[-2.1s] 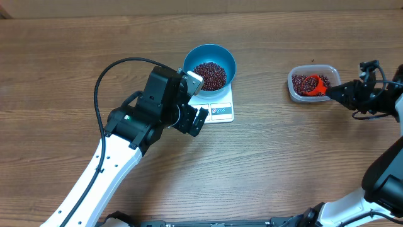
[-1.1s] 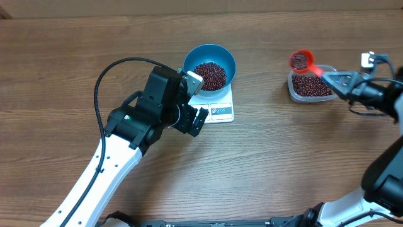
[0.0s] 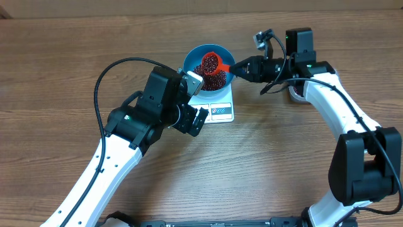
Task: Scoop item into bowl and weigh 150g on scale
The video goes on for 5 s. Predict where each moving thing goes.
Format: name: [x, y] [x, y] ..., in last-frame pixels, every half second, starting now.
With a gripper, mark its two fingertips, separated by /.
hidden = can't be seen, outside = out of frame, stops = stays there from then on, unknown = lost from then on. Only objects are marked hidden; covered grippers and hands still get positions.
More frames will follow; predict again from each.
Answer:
red measuring scoop with blue handle tip: [217, 65] [220, 64] [225, 63] [224, 65] [224, 66] [224, 66] [222, 62] [224, 62] [225, 61] [222, 62] [220, 66]

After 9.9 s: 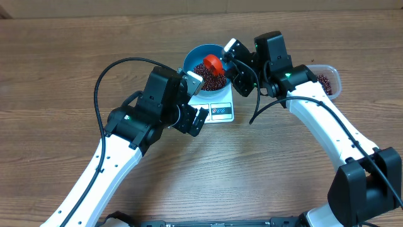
red measuring scoop with blue handle tip: [218, 66] [217, 67] [224, 64] [237, 58] [297, 57] [329, 68] [328, 83] [322, 91] [320, 93] [321, 93] hidden
robot's right gripper: [229, 74]/[229, 74] [227, 74]/[227, 74] [227, 74]/[227, 74] [235, 71]/[235, 71] [312, 63]/[312, 63] [343, 80]/[343, 80] [328, 77]/[336, 89] [318, 83]/[335, 105] [324, 75]/[344, 95] [288, 82]/[319, 79] [256, 102]/[284, 87]

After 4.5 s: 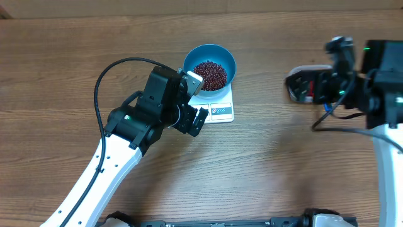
robot's right gripper: [288, 82]/[319, 79] [256, 102]/[284, 87] [256, 102]/[284, 87] [259, 105]/[287, 88] [260, 140]/[289, 122] [265, 139]/[295, 124] stops

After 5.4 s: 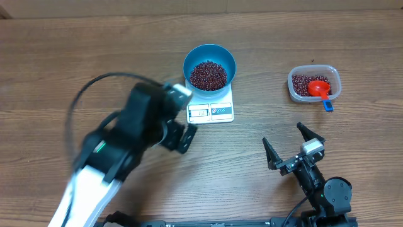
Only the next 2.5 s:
robot's left gripper: [166, 109]/[196, 127] [111, 141]/[146, 143] [128, 133]/[155, 135] stops

